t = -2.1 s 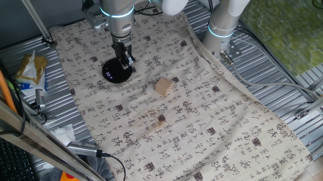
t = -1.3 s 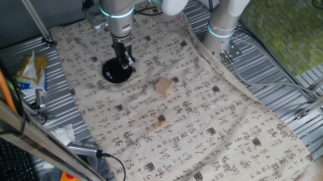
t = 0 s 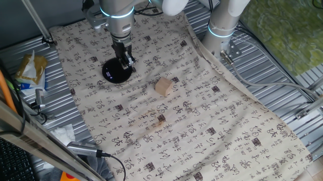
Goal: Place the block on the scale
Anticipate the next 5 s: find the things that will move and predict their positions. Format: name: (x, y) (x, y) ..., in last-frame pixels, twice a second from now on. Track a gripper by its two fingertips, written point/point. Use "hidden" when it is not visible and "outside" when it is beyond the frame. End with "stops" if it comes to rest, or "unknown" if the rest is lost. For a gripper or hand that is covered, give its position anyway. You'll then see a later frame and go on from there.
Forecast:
gripper: (125, 68)/(125, 68) (125, 68)/(125, 68) (125, 68)/(125, 68) (125, 68)/(125, 68) (122, 68)/(122, 68) (116, 68)/(116, 68) stops

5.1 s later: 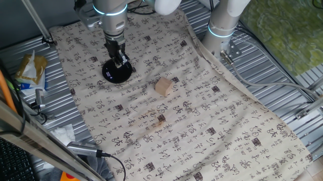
gripper: (118, 67)/(118, 67) (118, 66)/(118, 66) (118, 66)/(118, 66) (119, 69)/(119, 69) (130, 73)/(130, 73) (138, 75)/(138, 75) (144, 75)/(143, 74) (150, 79)/(145, 73) (154, 83)/(147, 74) (153, 85)/(145, 76) (150, 87)/(143, 78)

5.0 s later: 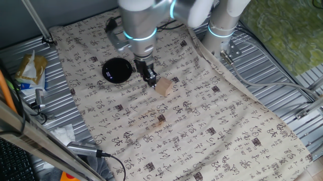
gripper: (150, 87)/(143, 78) (149, 88)/(143, 79) (150, 90)/(144, 81) (151, 94)/(146, 84) (153, 95)/(147, 86) (156, 96)/(149, 86) (159, 97)/(149, 85) (161, 96)/(150, 85) (163, 95)/(151, 85) stops

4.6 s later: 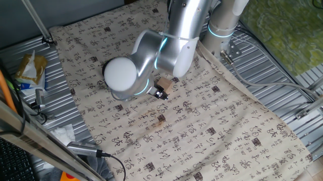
wooden block: (164, 87) (164, 87) (164, 87) (164, 87) (164, 87) (164, 87) (164, 87) (164, 87) (163, 87) (160, 85) (154, 81)
gripper: (164, 95)/(152, 85) (165, 95)/(152, 86) (167, 94)/(153, 84) (167, 90)/(155, 82) (166, 90)/(157, 84) (169, 92)/(156, 82) (169, 91)/(156, 82) (167, 90)/(158, 82) (166, 89)/(157, 82) (163, 86)/(154, 79) (158, 82)/(149, 75)

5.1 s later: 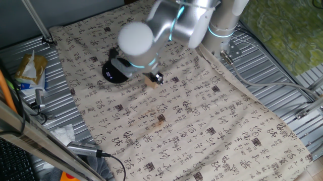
wooden block: (153, 79) (144, 73) (135, 69) (130, 70) (127, 70) stops
gripper: (157, 81)/(147, 74) (149, 75)/(139, 68) (139, 71)/(129, 65) (133, 70)/(123, 65) stops

